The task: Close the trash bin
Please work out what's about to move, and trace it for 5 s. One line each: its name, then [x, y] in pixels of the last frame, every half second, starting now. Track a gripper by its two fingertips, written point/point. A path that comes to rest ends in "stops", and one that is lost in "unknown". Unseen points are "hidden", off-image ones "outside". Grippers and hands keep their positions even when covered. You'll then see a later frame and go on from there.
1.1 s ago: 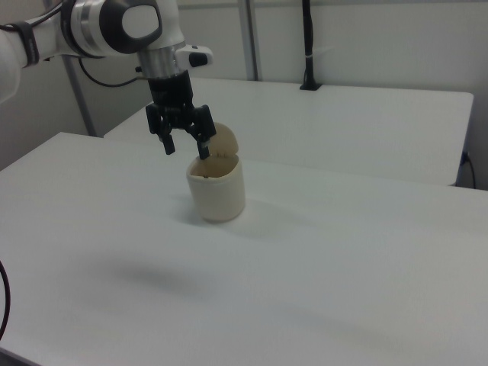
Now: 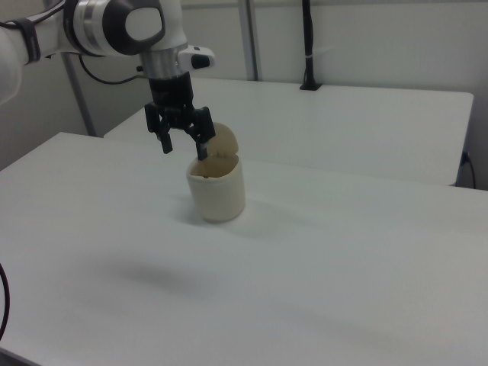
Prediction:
beige trash bin lid: [217, 140] [217, 140] [217, 140] [217, 140] [217, 140] [216, 146] [215, 156] [214, 165] stops
gripper: [203, 158]/[171, 152] [198, 160]/[174, 155] [194, 135]/[186, 133] [203, 111]/[201, 111] [220, 118]/[218, 118] [214, 129]/[212, 128] [208, 151]/[206, 150] [205, 170]/[204, 170] [205, 167]/[203, 166] [184, 155]/[161, 148] [172, 157]/[139, 148]

